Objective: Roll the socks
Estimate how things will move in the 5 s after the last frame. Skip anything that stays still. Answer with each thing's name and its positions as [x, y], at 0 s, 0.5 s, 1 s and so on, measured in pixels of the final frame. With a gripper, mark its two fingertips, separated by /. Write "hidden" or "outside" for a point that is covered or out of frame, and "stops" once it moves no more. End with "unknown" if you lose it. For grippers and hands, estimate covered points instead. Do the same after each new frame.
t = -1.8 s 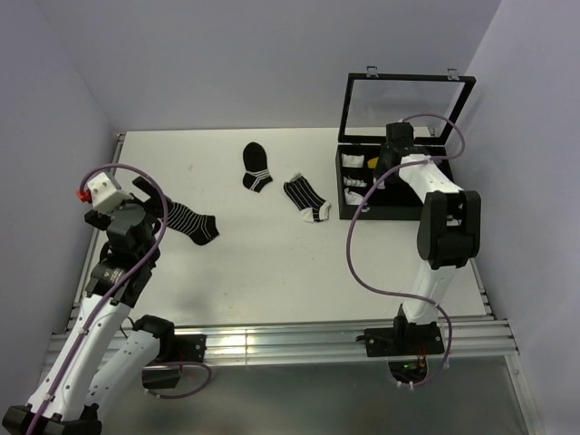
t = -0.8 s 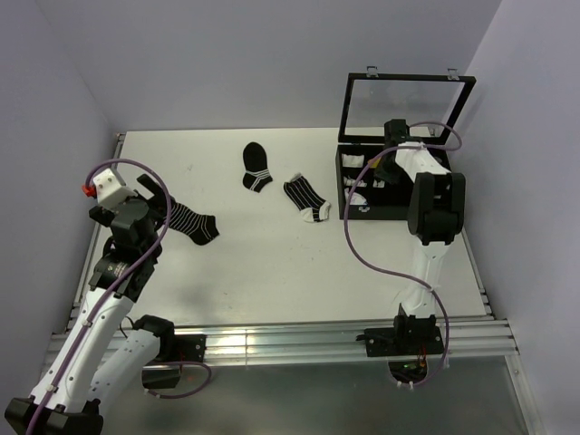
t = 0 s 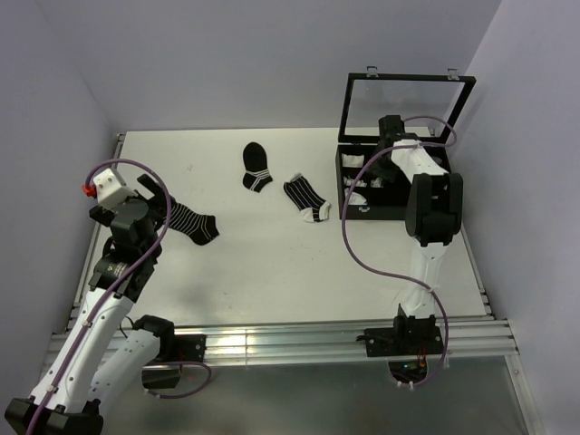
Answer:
black pinstriped sock with white toe: [306, 198] [306, 198] [306, 198] [306, 198] [306, 198] [306, 199] [287, 220] [267, 237] [275, 237] [293, 241] [298, 245]
robot's right gripper: [370, 177]/[382, 183] [370, 178]/[376, 181] [371, 180]/[380, 184] [343, 151]/[362, 154] [304, 197]/[321, 195] [300, 214]/[317, 212] [270, 243]/[287, 239] [246, 225]/[259, 218] [256, 224]/[268, 218] [292, 230]/[307, 229] [284, 247]/[296, 242]

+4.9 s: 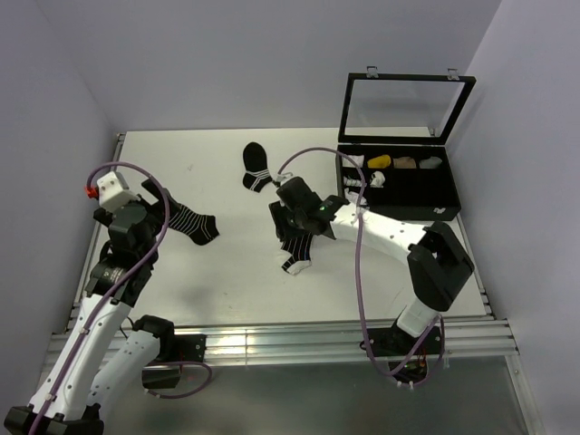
black pinstriped sock with white toe: [298, 246] [296, 244] [286, 235] [280, 230] [279, 229] [278, 229] [277, 231] [275, 235] [273, 240] stops
robot's left gripper: [134, 208]/[164, 189] [137, 208]/[167, 191] [140, 208]/[171, 191] [142, 208]/[173, 192] [142, 208]/[173, 192] [142, 208]/[173, 192] [142, 208]/[173, 192] [152, 209]/[181, 192] [191, 241]/[213, 223] [220, 259]/[235, 242] [232, 257]/[244, 243]
robot's right gripper: [279, 235]/[292, 230] [280, 260]/[291, 254] [257, 239]/[268, 233] [265, 257]/[274, 245] [268, 257]/[275, 243] [270, 256]/[275, 244] [270, 254]/[272, 248] [264, 257]/[264, 257] [260, 258]/[260, 258] stops

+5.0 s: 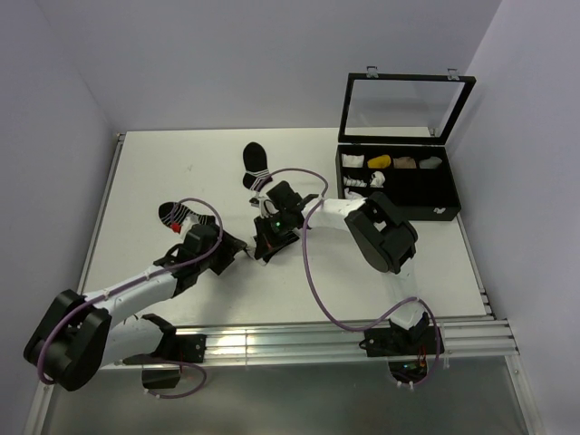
robot's left gripper: [233, 257]/[244, 243] [241, 251]/[249, 238] [245, 247]/[251, 236] [245, 248]/[250, 238] [239, 250]/[245, 242] [242, 254]/[246, 249] [245, 252]/[249, 247] [244, 250]/[247, 245] [245, 249]/[247, 247] stops

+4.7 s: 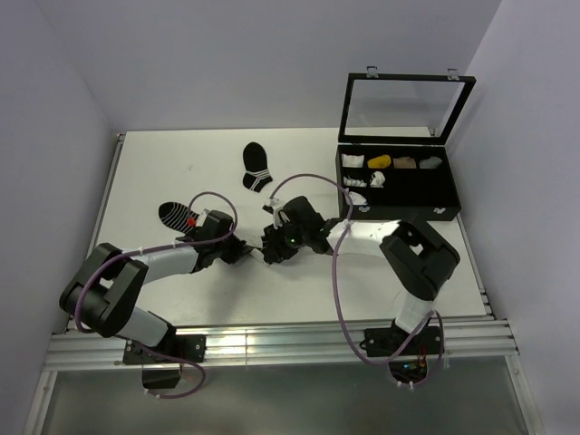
robot's left gripper: [249, 249]/[250, 248] [248, 250]/[248, 249] [247, 251]/[248, 250] [239, 253]/[245, 246] [230, 261]/[243, 245] [240, 252]/[254, 241] [244, 252]/[257, 246] [250, 251]/[259, 246] [252, 249]/[256, 247] [253, 247]/[253, 247] [250, 252]/[250, 252]
robot's right gripper: [264, 259]/[269, 256] [255, 257]/[261, 251] [254, 258]/[259, 254] [255, 255]/[255, 255] [259, 254]/[259, 254] [261, 254]/[261, 254] [261, 254]/[261, 254] [263, 253]/[263, 253] [264, 253]/[264, 253] [266, 245]/[276, 243] [257, 257]/[265, 248]

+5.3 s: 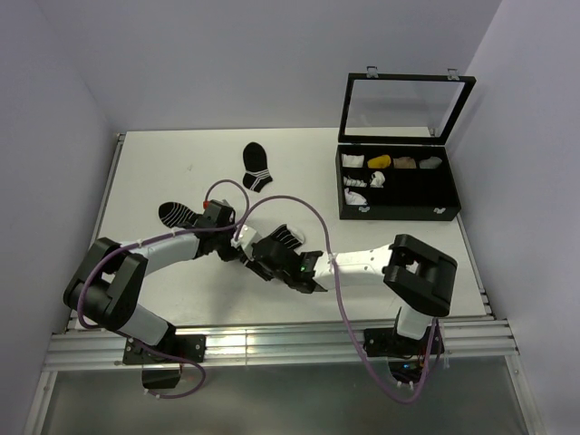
robot's left gripper: [248, 254]/[248, 254] [248, 255]/[248, 255] [248, 255]/[248, 255] [230, 263]/[246, 248] [233, 259]/[248, 245] [246, 258]/[259, 248] [253, 256]/[257, 253] [258, 253]/[258, 253] [254, 255]/[254, 255] stops
robot's right gripper: [255, 263]/[262, 255] [255, 269]/[260, 261] [255, 260]/[255, 260] [259, 259]/[259, 259] [264, 260]/[264, 260] [265, 258]/[265, 258] [266, 257]/[266, 257] [268, 254]/[271, 253] [263, 262]/[268, 257] stops

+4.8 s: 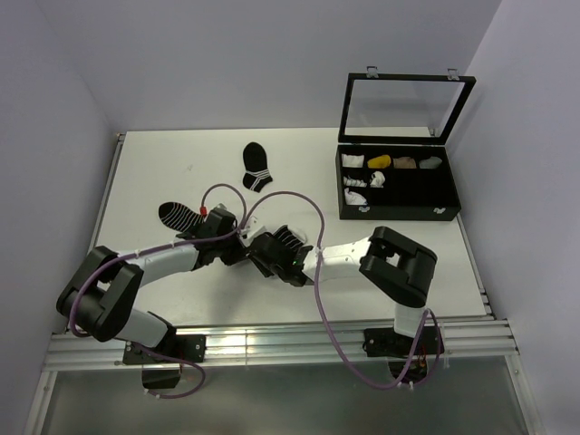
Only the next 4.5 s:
black pinstriped sock with white toe: [281, 245] [281, 247] [287, 251] [291, 252] [291, 252] [291, 251] [289, 249] [282, 242] [280, 243] [281, 247]
robot's left gripper: [251, 255]/[251, 255] [234, 258]/[248, 246] [240, 257]/[254, 244] [251, 262]/[264, 251] [260, 259]/[268, 252] [266, 256]/[266, 256] [263, 256]/[263, 256] stops
robot's right gripper: [262, 261]/[268, 256] [262, 263]/[262, 263] [273, 261]/[273, 261] [275, 262]/[275, 262] [274, 261]/[274, 261] [275, 260]/[278, 260] [290, 247]/[296, 247] [277, 234]/[283, 232] [275, 241]/[281, 238] [270, 259]/[275, 256]

